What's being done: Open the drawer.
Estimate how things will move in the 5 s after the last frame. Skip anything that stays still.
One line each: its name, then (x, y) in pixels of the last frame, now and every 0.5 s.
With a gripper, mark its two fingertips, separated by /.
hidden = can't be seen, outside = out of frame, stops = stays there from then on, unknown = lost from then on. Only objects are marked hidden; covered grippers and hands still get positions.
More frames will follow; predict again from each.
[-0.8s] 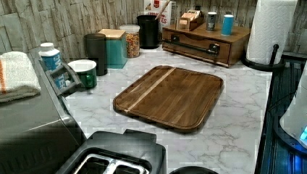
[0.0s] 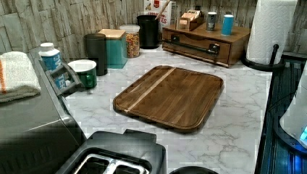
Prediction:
black robot gripper: outside outside (159, 13)/(176, 10) (165, 17)/(181, 13) (174, 26)/(189, 20) (175, 35)/(187, 27) (171, 40)/(182, 30) (169, 41)/(182, 32) (171, 47)/(184, 38) (177, 52)/(190, 43) (177, 53)/(190, 44)

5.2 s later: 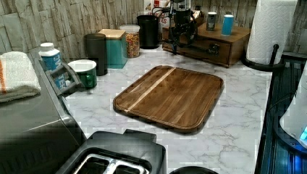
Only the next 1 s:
wooden drawer with black handle: (204, 43) (203, 44) (195, 49)
black robot gripper: (175, 54)/(189, 45) (171, 55)/(185, 45) (160, 58)/(176, 48)

